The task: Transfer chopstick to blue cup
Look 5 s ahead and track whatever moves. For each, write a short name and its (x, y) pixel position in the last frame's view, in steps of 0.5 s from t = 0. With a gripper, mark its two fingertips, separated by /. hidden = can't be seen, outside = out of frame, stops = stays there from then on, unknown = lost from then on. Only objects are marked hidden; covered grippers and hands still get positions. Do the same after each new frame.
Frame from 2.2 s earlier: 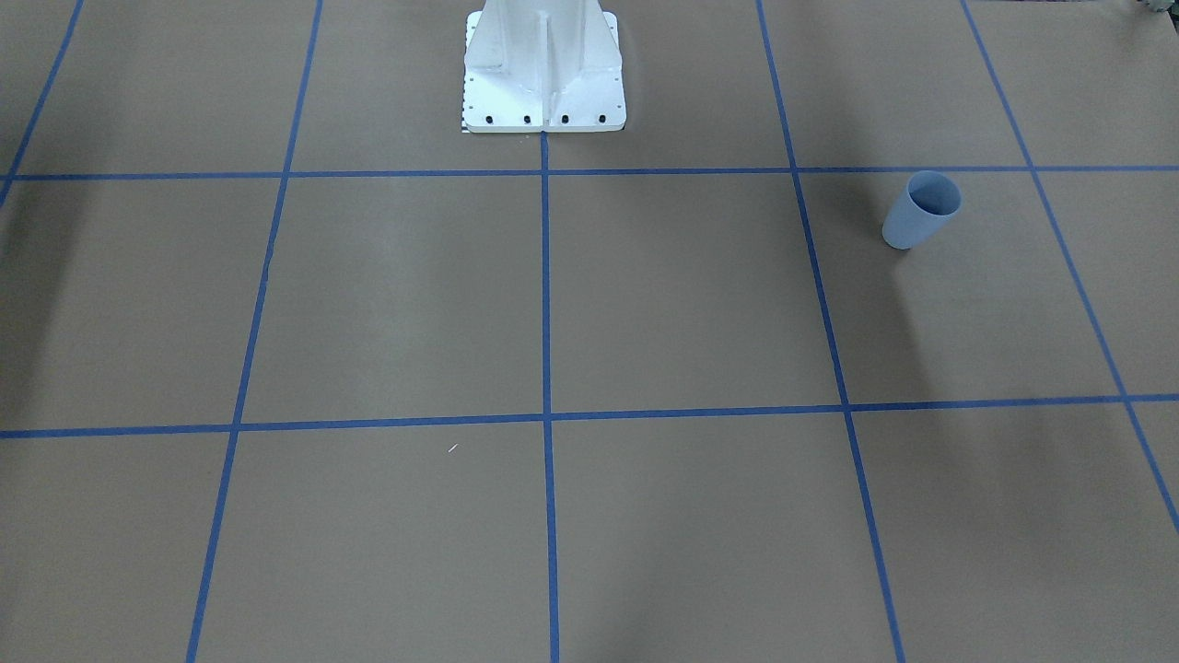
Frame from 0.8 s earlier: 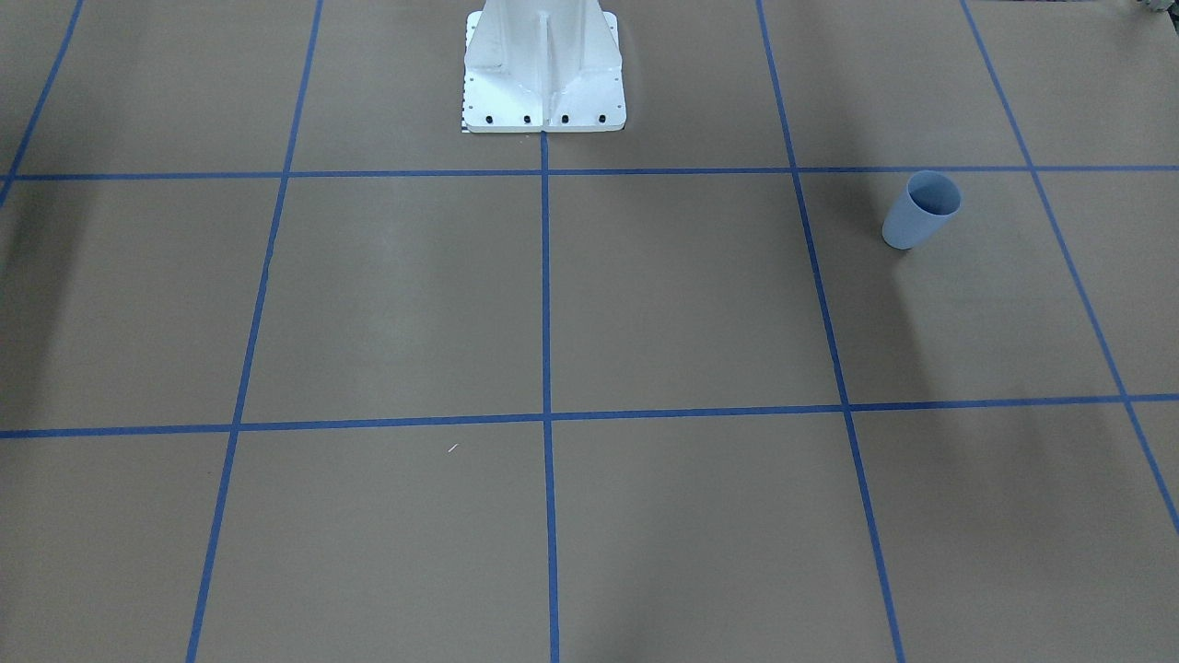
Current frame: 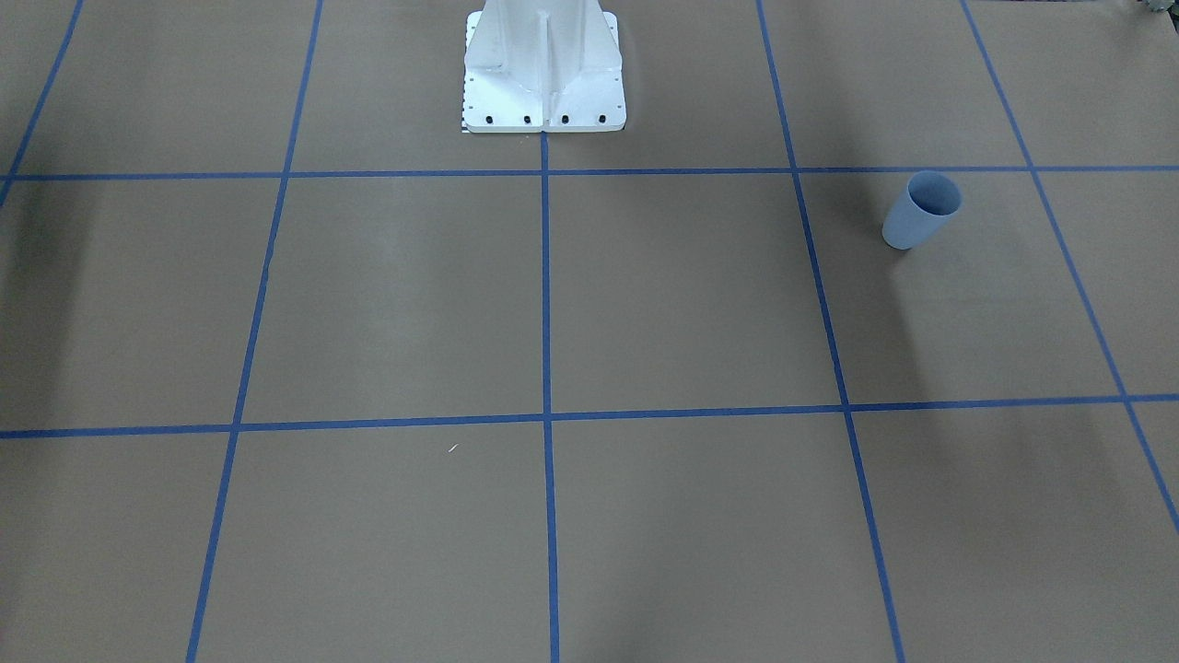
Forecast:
blue cup: (919, 210) (919, 210) (919, 210) (919, 210) (919, 210) (919, 210) (919, 210) (919, 210) (888, 216) (845, 224) (761, 259)
robot's left gripper: outside outside outside/(1146, 234) (1087, 228)/(1032, 227) (1012, 216)/(962, 215) (991, 210)/(941, 208) (986, 203)/(936, 201) (967, 206)/(936, 205) (940, 208)/(937, 208) (896, 203)/(893, 203) (806, 250)/(803, 251)

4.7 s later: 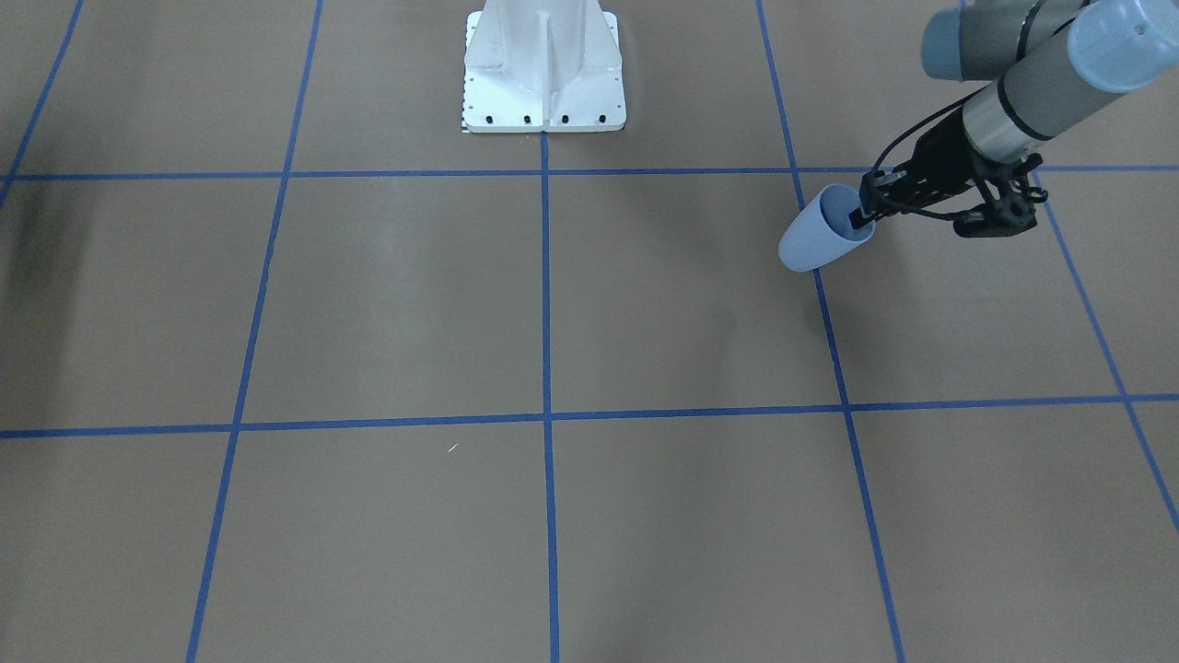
blue cup: (823, 228) (699, 290) (607, 333) (582, 336) (557, 340) stops
robot's left gripper: (856, 224)/(853, 224) (739, 274)/(736, 274) (625, 329)/(622, 329) (595, 335)/(592, 336) (583, 328)/(580, 329) (587, 321)/(566, 326) (607, 304)/(551, 315) (665, 289)/(597, 297) (679, 284)/(611, 291) stops

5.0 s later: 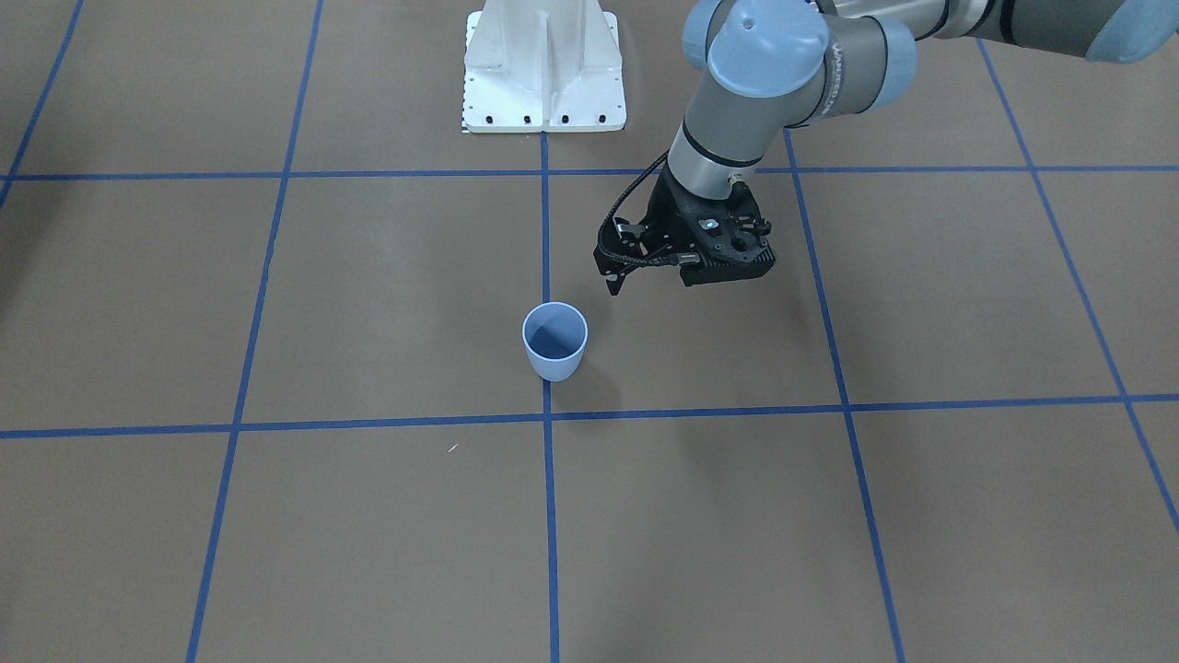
robot's left gripper: (682, 281)/(614, 287) (680, 281)/(612, 286) (679, 280)/(611, 285) (678, 276)/(609, 281) (680, 270)/(612, 273) (682, 267)/(614, 270) (681, 265)/(613, 267) (683, 264)/(615, 266) (687, 266)/(620, 269) (694, 266)/(627, 270) (750, 272)/(682, 271)

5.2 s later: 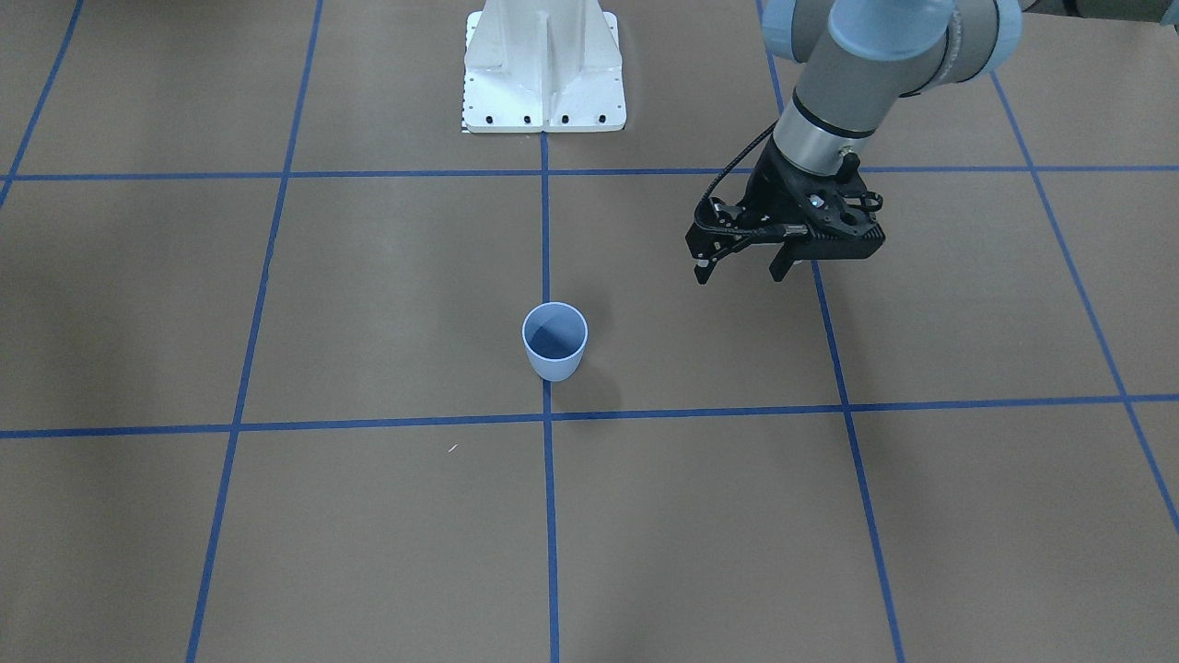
pink chopstick: hidden hidden (253, 286) (448, 243) (500, 241) (540, 243) (555, 256) (558, 275) (564, 288) stops
robot's left gripper: (771, 277)/(702, 277) (860, 286)/(789, 285) (986, 282)/(913, 277) (1045, 287)/(970, 281) (1052, 291)/(978, 287) (1056, 295)/(982, 291) (1060, 297)/(986, 293) (1062, 301)/(989, 297) (1063, 302)/(989, 298) (1069, 301)/(995, 295) (1085, 307)/(1011, 300)
robot's right gripper: outside (34, 207)/(26, 209) (331, 164)/(325, 165) (509, 132)/(503, 132) (550, 149)/(544, 149) (571, 161)/(566, 160) (573, 183)/(568, 183) (576, 208)/(571, 207) (601, 218)/(557, 215) (578, 234)/(502, 232) (334, 334)/(253, 340)

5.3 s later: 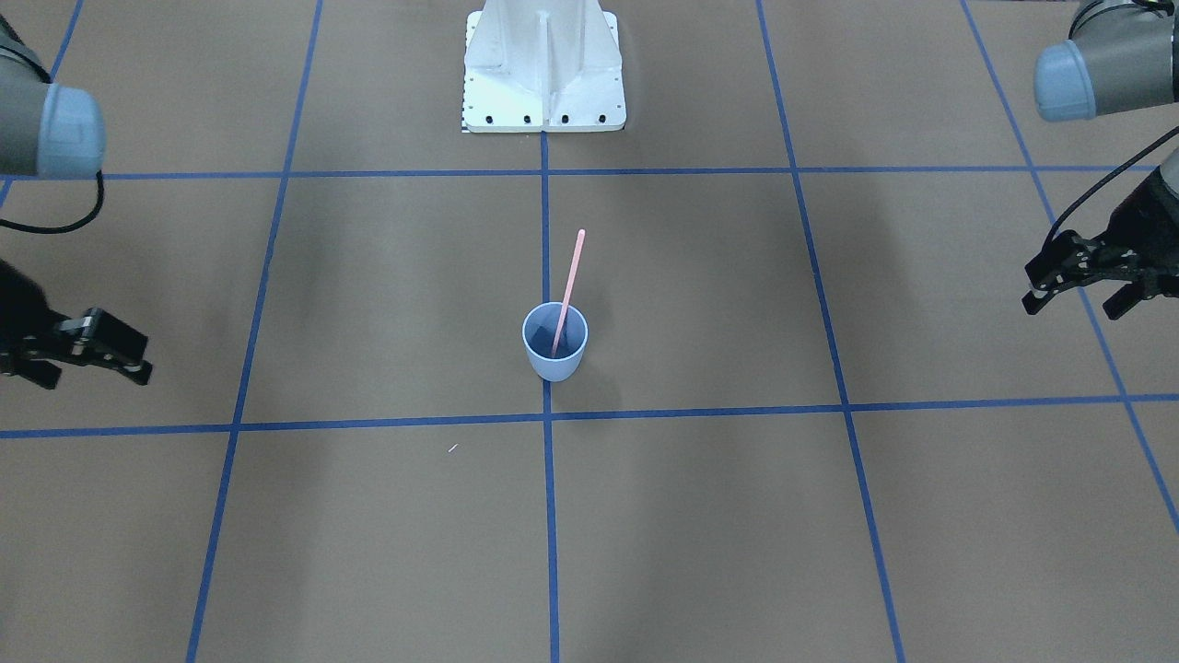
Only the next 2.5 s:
robot's left gripper: (1105, 314)/(1029, 308) outside/(1122, 299) outside/(1157, 281) outside outside outside
robot's right gripper: (151, 376)/(65, 381) outside outside outside outside outside

